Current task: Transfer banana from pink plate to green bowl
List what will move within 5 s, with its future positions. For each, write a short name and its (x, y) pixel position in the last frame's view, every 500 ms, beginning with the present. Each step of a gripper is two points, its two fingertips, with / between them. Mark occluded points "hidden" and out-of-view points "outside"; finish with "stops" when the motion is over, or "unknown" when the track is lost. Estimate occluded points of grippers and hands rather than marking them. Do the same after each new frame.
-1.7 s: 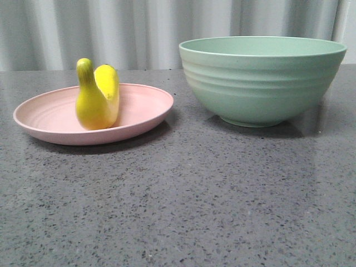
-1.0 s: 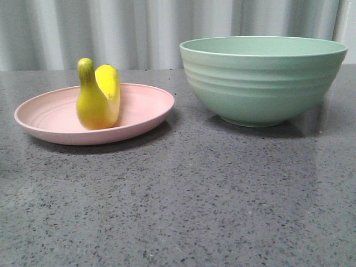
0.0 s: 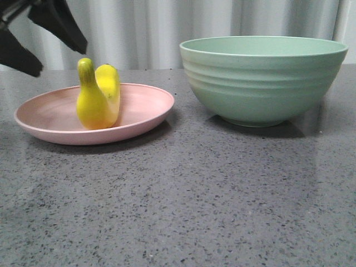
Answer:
yellow banana: (99, 98) (99, 98) (99, 101) (98, 94) (94, 67) (85, 23) (116, 30) (129, 34) (127, 2) (125, 2) (120, 2)
left gripper: (39, 74)/(85, 52) (65, 90)/(112, 67) (72, 112)/(119, 90) (73, 112)/(121, 96) (66, 74)/(111, 71) (62, 23)/(93, 25) (95, 32)/(120, 34) (106, 36)/(122, 39) outside outside outside

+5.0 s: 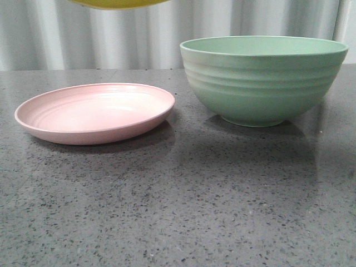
yellow banana: (120, 2) (132, 29) (162, 41) (217, 13) (268, 12) (288, 59) (290, 71) stops
left gripper: outside (83, 4)/(89, 1) (74, 28)/(80, 31) (56, 9)/(60, 14) outside outside outside outside outside outside outside
right gripper: outside (255, 53)/(240, 39) (283, 68)/(268, 55) (310, 40)/(298, 29) (326, 40)/(319, 30) (316, 35)/(347, 23) outside outside outside outside outside

